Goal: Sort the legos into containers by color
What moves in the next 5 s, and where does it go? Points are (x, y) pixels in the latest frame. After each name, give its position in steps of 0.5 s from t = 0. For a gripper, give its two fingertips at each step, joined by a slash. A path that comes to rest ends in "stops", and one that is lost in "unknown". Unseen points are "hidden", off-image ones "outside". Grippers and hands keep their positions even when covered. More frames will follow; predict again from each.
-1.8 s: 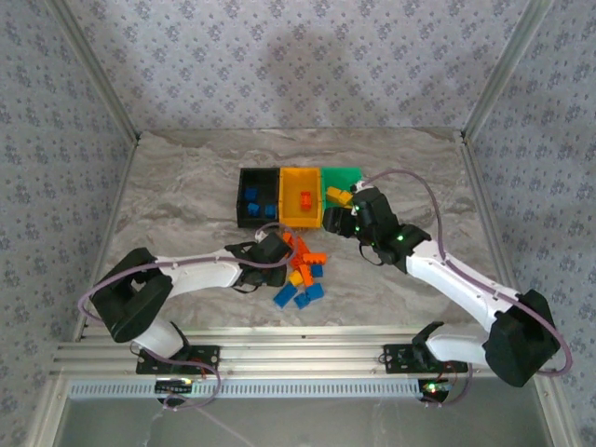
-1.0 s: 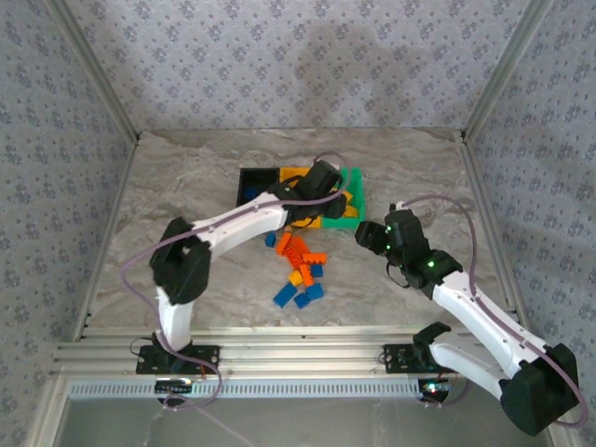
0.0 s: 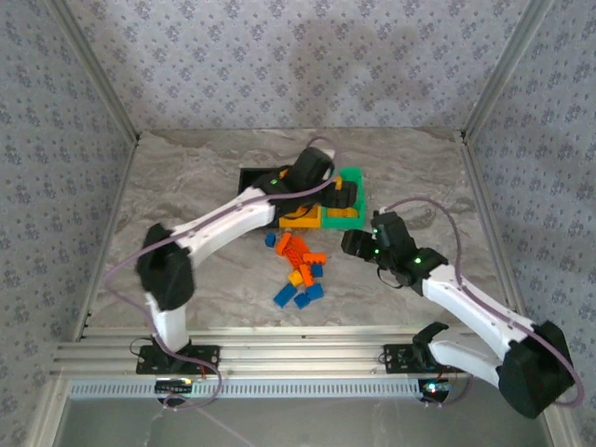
orange lego brick: (315, 258) (315, 258) hidden hidden hidden hidden (295, 201) (295, 205) stops
orange lego brick: (293, 257) (293, 257) (293, 257) (293, 257) (293, 257) (293, 257) (293, 257) (293, 257) (293, 257) hidden (282, 264)
robot's left gripper: (318, 188)/(350, 192) (244, 244)/(277, 243) (230, 255)/(263, 252) (226, 256)/(259, 252) (224, 258)/(257, 253) (223, 261)/(255, 256) (221, 263)/(253, 258) (220, 261)/(252, 256) (216, 265)/(248, 259) stops
robot's right gripper: (346, 239)/(368, 246) (306, 250)/(334, 251) (304, 252)/(331, 252) (303, 255)/(329, 254) (313, 249)/(333, 249) (294, 191)/(314, 192) (284, 176)/(310, 179) (289, 219)/(311, 218) (286, 261)/(303, 257) (272, 267)/(288, 261) (267, 262)/(290, 256)

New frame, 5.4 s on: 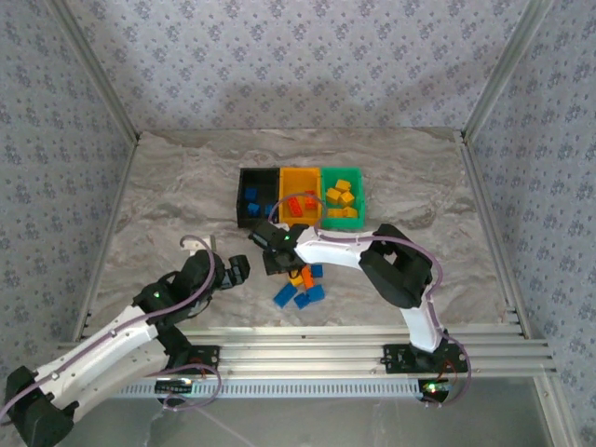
orange lego brick: hidden hidden hidden hidden (302, 247) hidden hidden hidden hidden (306, 197) (306, 197)
robot's left gripper: (210, 268)/(241, 260) (209, 269)/(240, 262) (212, 271)/(243, 263) (214, 269)/(246, 261) (215, 265)/(247, 258) (215, 265)/(247, 257) (215, 265)/(247, 257) (215, 265)/(247, 257) (216, 265)/(247, 257) (219, 265)/(250, 258) (236, 259)/(268, 257)
robot's right gripper: (274, 266)/(290, 262) (279, 267)/(289, 264) (289, 223)/(299, 222) (290, 197)/(305, 198) (292, 205)/(316, 205) (285, 246)/(309, 241) (295, 254)/(315, 248) (302, 251)/(311, 248) (308, 239)/(317, 237) (299, 195)/(309, 194) (296, 187)/(319, 187)

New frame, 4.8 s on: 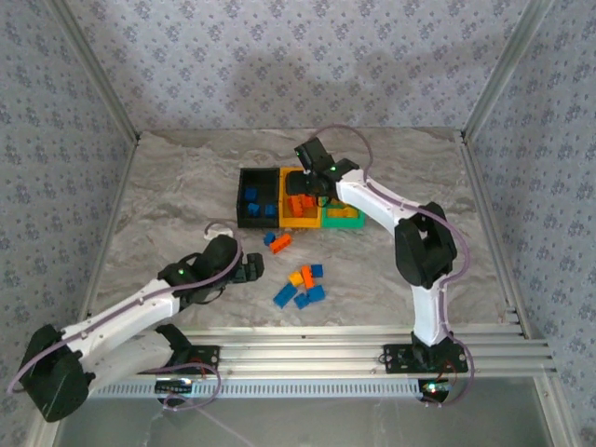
yellow lego brick: (295, 278) (295, 278) hidden hidden hidden hidden hidden hidden (332, 201) stops
robot's left gripper: (224, 265)/(256, 261) (268, 258)/(294, 262) (279, 274)/(300, 281) (284, 273)/(302, 281) (287, 274)/(296, 278) (318, 220)/(326, 223) (334, 193)/(348, 197) (312, 190)/(344, 194) (247, 241)/(279, 241) (238, 249)/(270, 247) (235, 251)/(267, 249)
robot's right gripper: (293, 186)/(315, 186) (322, 210)/(346, 212) (339, 223)/(363, 228) (344, 219)/(368, 225) (350, 219)/(374, 226) (363, 229)/(386, 238) (361, 238)/(384, 246) (335, 256)/(357, 257) (323, 261)/(336, 260) (315, 265)/(334, 261) (318, 263)/(336, 260)

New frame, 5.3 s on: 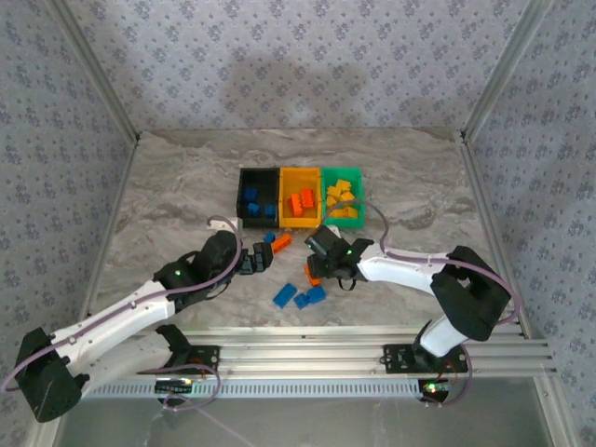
robot's left gripper: (234, 250)/(266, 247) (232, 249)/(264, 246) (231, 252)/(263, 249) (230, 252)/(262, 249) (229, 253)/(261, 249) (215, 259)/(248, 253) (208, 266)/(241, 260) (216, 272)/(248, 268) (260, 288)/(287, 298) (271, 293)/(290, 303) (276, 292)/(285, 297)
robot's right gripper: (316, 266)/(335, 263) (323, 264)/(343, 262) (328, 261)/(347, 261) (334, 254)/(358, 256) (339, 260)/(351, 260) (298, 234)/(308, 233) (250, 196)/(258, 195) (246, 180)/(266, 180) (285, 191)/(307, 191) (306, 194)/(328, 196) (312, 194)/(335, 197)

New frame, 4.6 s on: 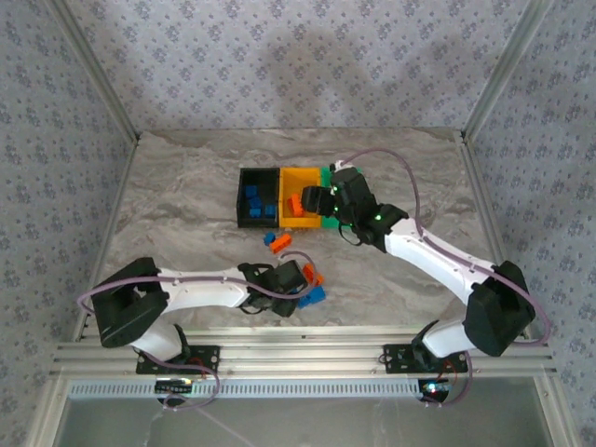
orange lego brick: (296, 205) (296, 205) (296, 205) (296, 205) (296, 205) (296, 205) (297, 204) (298, 200) (299, 197) (298, 194) (296, 191)
orange lego brick: (312, 275) (312, 275) (312, 275) (312, 275) (312, 275) (312, 275) (310, 265) (304, 240) (298, 216) (296, 206) (296, 206)
long blue lego brick: (287, 295) hidden hidden hidden hidden hidden (264, 192) stops
robot's left gripper: (273, 294)/(289, 303) (275, 288)/(283, 292) (245, 218)/(254, 218) (252, 185)/(261, 184) (250, 185)/(277, 180) (246, 223)/(279, 220) (221, 267)/(252, 260) (223, 268)/(255, 263) (228, 270)/(259, 267) stops
robot's right gripper: (307, 193)/(330, 196) (312, 195)/(335, 198) (318, 205)/(340, 208) (325, 220)/(348, 223) (318, 256)/(342, 255) (304, 273)/(326, 268) (309, 275)/(319, 272) (300, 223)/(308, 222) (295, 183)/(306, 183) (290, 181)/(312, 181) (307, 260)/(331, 255)

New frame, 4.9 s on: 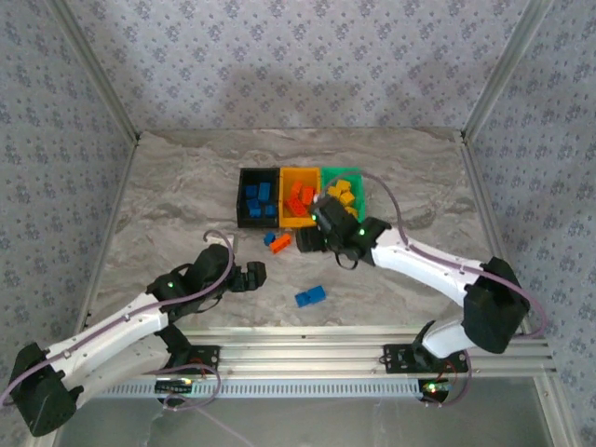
blue lego brick: (316, 293) hidden hidden hidden hidden (267, 204) stops
robot's left gripper: (230, 270)/(260, 268) (229, 273)/(259, 271) (229, 273)/(259, 271) (229, 273)/(259, 271) (223, 274)/(254, 270) (222, 276)/(253, 272) (235, 278)/(266, 278) (289, 290)/(314, 303) (298, 294)/(312, 303) (290, 280)/(301, 286) (253, 201)/(265, 200)
robot's right gripper: (303, 237)/(327, 234) (307, 293)/(330, 285) (319, 294)/(339, 290) (320, 289)/(333, 286) (271, 210)/(284, 208) (247, 185)/(267, 184) (270, 191)/(293, 190) (317, 223)/(341, 224) (337, 217)/(362, 219) (342, 218)/(366, 222) (339, 224)/(363, 228)

